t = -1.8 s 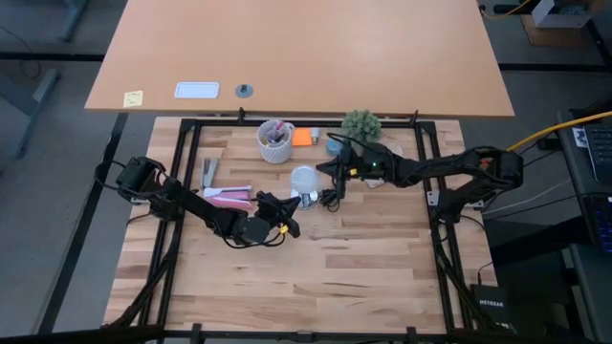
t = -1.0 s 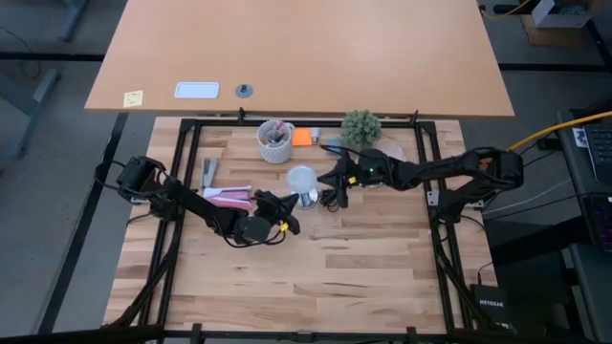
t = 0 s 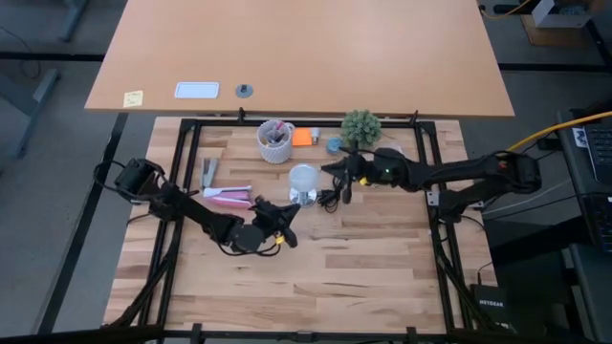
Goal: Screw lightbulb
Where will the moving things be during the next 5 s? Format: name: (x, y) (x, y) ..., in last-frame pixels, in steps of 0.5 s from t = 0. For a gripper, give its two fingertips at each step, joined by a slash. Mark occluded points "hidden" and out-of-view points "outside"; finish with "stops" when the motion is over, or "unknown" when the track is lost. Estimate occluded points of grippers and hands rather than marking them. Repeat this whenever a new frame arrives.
robot's left gripper: (299, 205)/(300, 205) (302, 196)/(302, 196) (299, 195)/(299, 195) (294, 190)/(295, 190) (292, 189)/(292, 190) (290, 194)/(290, 194) (288, 201)/(288, 201) (288, 201)/(288, 201) (289, 201)/(290, 201) (293, 206)/(293, 207) (293, 207)/(293, 207)
robot's right gripper: (321, 167)/(321, 167) (318, 167)/(318, 167) (317, 168)/(317, 168) (317, 175)/(317, 175) (316, 188)/(316, 188) stops

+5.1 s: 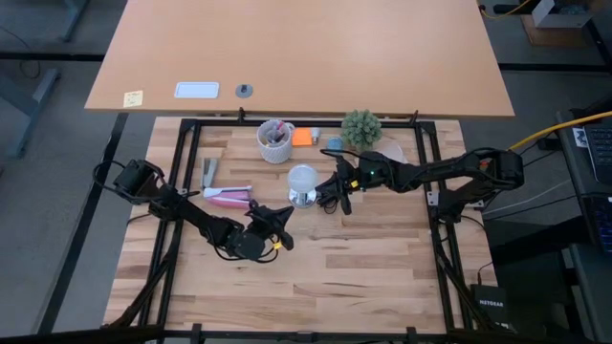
robot's left gripper: (293, 207)/(293, 208) (293, 207)/(293, 207) (293, 207)/(294, 207) (293, 206)/(293, 206) (294, 203)/(294, 204) (298, 209)/(299, 209) (302, 209)/(302, 209) (303, 200)/(303, 200) (298, 192)/(298, 193) (291, 189)/(291, 189) (287, 188)/(287, 188)
robot's right gripper: (316, 189)/(316, 189) (315, 188)/(315, 188) (315, 188)/(315, 188) (318, 188)/(318, 188) (323, 185)/(323, 185) (325, 178)/(325, 178) (321, 167)/(321, 167) (315, 161)/(315, 161) (312, 169)/(312, 169) (312, 176)/(312, 176) (312, 181)/(312, 181)

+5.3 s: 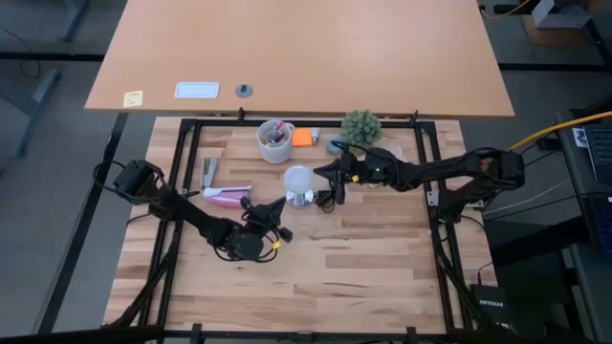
robot's left gripper: (285, 197)/(286, 198) (289, 202)/(289, 203) (293, 196)/(294, 197) (287, 190)/(288, 190) (286, 185)/(286, 185) (287, 200)/(287, 200) (296, 195)/(297, 195) (295, 190)/(295, 190) (292, 187)/(292, 187) (292, 204)/(293, 205) (295, 199)/(295, 200)
robot's right gripper: (314, 171)/(314, 171) (316, 161)/(316, 161) (313, 169)/(313, 169) (312, 179)/(312, 179) (312, 187)/(312, 187) (319, 157)/(319, 157) (315, 163)/(315, 163) (315, 171)/(315, 171) (315, 183)/(315, 183) (320, 193)/(320, 193) (318, 157)/(318, 157)

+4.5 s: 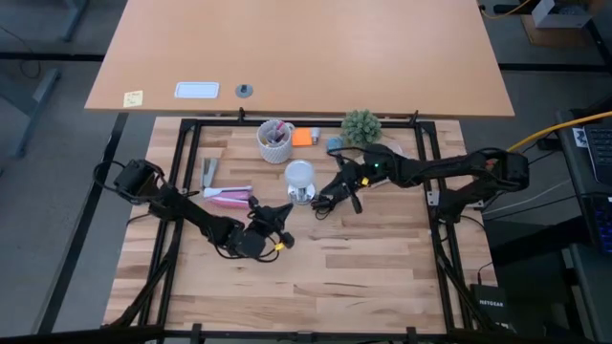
robot's left gripper: (292, 204)/(293, 205) (295, 199)/(295, 200) (294, 192)/(295, 192) (291, 187)/(291, 187) (291, 201)/(292, 201) (294, 198)/(294, 198) (294, 198)/(294, 199) (294, 198)/(294, 199) (294, 198)/(294, 199) (294, 193)/(294, 193) (288, 191)/(288, 191)
robot's right gripper: (320, 193)/(320, 193) (318, 157)/(318, 157) (314, 165)/(314, 165) (313, 180)/(313, 180) (313, 179)/(313, 179) (315, 153)/(315, 153) (315, 156)/(315, 156) (315, 158)/(315, 158) stops

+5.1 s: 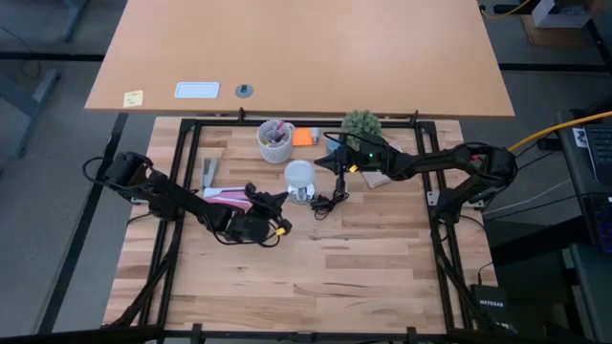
robot's right gripper: (315, 162)/(315, 162) (315, 162)/(315, 162) (315, 162)/(315, 162) (314, 166)/(314, 166) (315, 171)/(315, 171) (314, 185)/(314, 185) (316, 169)/(316, 169) (319, 154)/(319, 154) stops

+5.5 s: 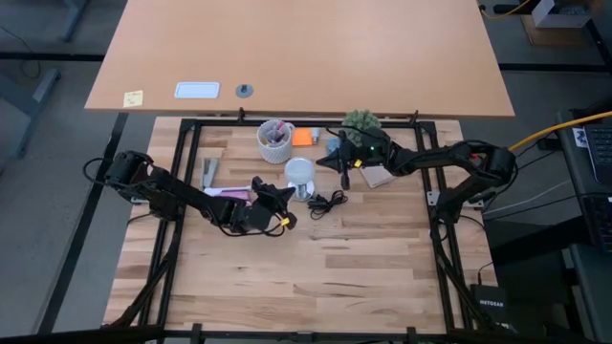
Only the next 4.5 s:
robot's left gripper: (295, 188)/(295, 189) (293, 183)/(293, 183) (292, 190)/(292, 190) (293, 205)/(293, 205) (293, 206)/(293, 206) (293, 206)/(293, 206) (293, 206)/(293, 206) (293, 206)/(293, 206) (293, 202)/(293, 202) (297, 197)/(297, 198)
robot's right gripper: (317, 162)/(317, 162) (313, 174)/(313, 174) (311, 191)/(311, 191) (316, 177)/(316, 177) (316, 179)/(316, 179) (316, 180)/(316, 180) (317, 181)/(317, 181) (316, 178)/(316, 178) (316, 174)/(316, 174) (320, 152)/(320, 152)

